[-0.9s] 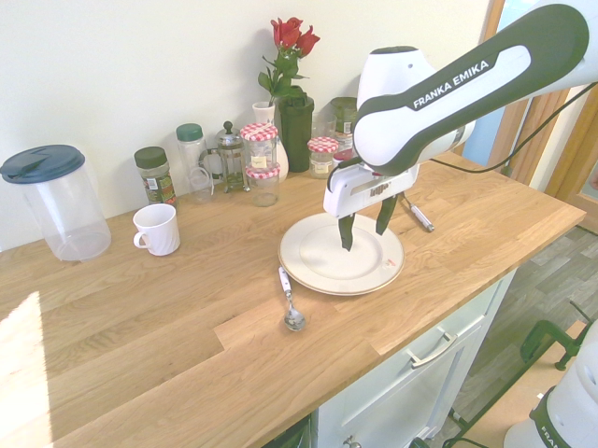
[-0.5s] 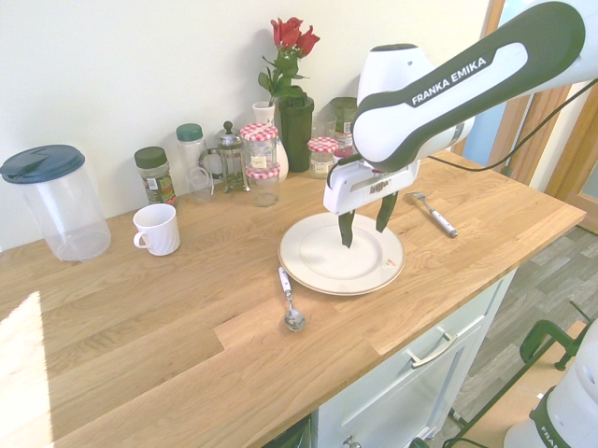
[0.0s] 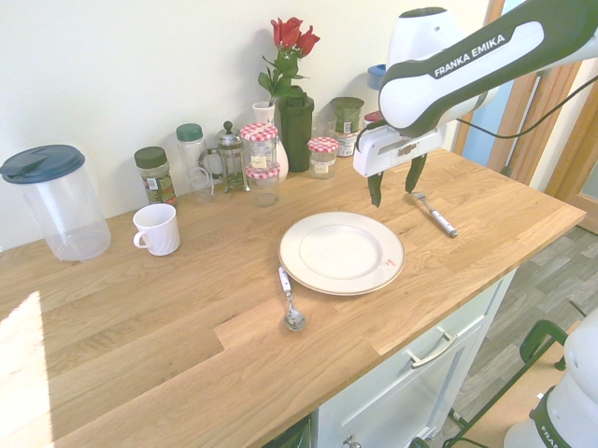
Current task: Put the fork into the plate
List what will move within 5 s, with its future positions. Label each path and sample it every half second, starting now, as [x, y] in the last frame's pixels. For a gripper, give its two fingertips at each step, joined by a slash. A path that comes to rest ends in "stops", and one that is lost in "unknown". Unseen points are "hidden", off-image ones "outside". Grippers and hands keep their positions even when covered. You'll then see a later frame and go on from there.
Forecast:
fork with white handle: [435, 215] [435, 215] [435, 215] [435, 215] [435, 215] [434, 212] [433, 209] [413, 184] [363, 174] [357, 192] [350, 211]
robot gripper: [377, 206]/[408, 192] [425, 206]/[459, 192] [448, 227]/[486, 217] [443, 228]/[479, 224] [443, 229]/[473, 228] [439, 226]/[458, 225] [435, 223]/[443, 223] [414, 198]/[423, 197] [366, 187]/[374, 186] [362, 206]/[369, 204] [357, 225]/[365, 222]

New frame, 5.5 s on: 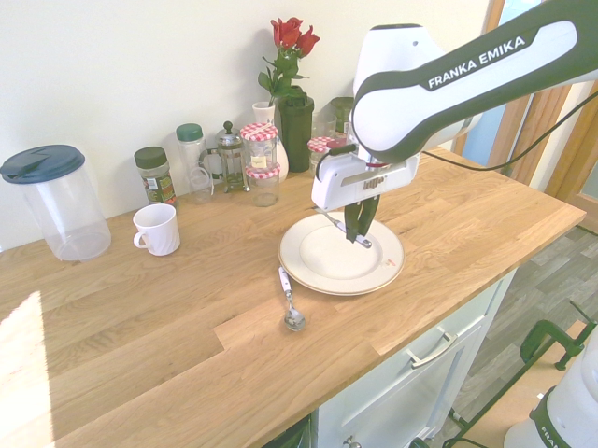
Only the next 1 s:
fork with white handle: [344, 228] [346, 241] [349, 255]
robot gripper: [352, 243]/[361, 239] [354, 256]/[363, 252] [356, 270]/[365, 266]

